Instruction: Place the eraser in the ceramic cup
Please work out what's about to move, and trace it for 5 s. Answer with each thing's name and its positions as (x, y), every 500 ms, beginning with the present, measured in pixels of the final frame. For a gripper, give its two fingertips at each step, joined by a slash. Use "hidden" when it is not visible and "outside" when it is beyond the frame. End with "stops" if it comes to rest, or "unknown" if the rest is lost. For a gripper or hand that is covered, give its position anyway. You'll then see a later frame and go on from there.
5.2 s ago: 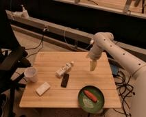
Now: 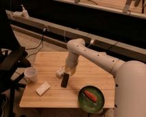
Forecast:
robot's right gripper: (72, 77)/(65, 72) (69, 78)/(61, 74) (68, 75)/(60, 71) (69, 72)/(56, 66) (71, 80)/(57, 74) (71, 84)/(59, 80) (68, 82)/(60, 80) (69, 84)/(58, 81) (71, 84)/(57, 80) (72, 86)/(59, 82) (69, 85)/(61, 83)

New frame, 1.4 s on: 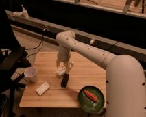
black eraser: (65, 80) (65, 80) (65, 80) (65, 80) (65, 80) (65, 80) (65, 81) (65, 81) (64, 79) (61, 76) (59, 73)
robot's right gripper: (69, 72)/(57, 66) (70, 78)/(57, 72) (72, 85)/(59, 80) (68, 81)/(60, 79) (69, 84)/(58, 81) (71, 84)/(57, 80) (72, 85)/(58, 81) (68, 86)/(61, 83) (69, 83)/(62, 80) (67, 79)/(59, 76) (67, 77)/(59, 75)

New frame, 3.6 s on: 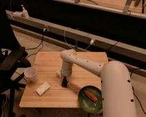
black eraser: (65, 81) (63, 78) (61, 76) (59, 73) (57, 70) (55, 68) (53, 65) (51, 62) (49, 60) (48, 60) (47, 59)
robot's right gripper: (69, 85)/(61, 83) (68, 82)/(61, 80) (67, 79)/(59, 77) (65, 77)/(57, 74) (66, 75)/(58, 73) (65, 73)/(57, 71) (64, 70)/(59, 68) (56, 66)/(55, 66) (49, 62)/(48, 62) (49, 63)/(44, 60) (49, 63)/(44, 60)

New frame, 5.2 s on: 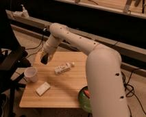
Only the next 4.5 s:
black eraser: (46, 58) (43, 59) (41, 61) (39, 62) (36, 64) (34, 65) (32, 67) (30, 68) (30, 69) (31, 69)
robot's right gripper: (47, 62)/(42, 59) (44, 61)/(43, 60) (38, 63)/(37, 62) (34, 69)/(30, 68) (35, 69)/(28, 68) (34, 69)/(28, 68) (34, 70)/(28, 69) (32, 71)/(26, 70) (35, 72)/(26, 70) (40, 72)/(23, 69)

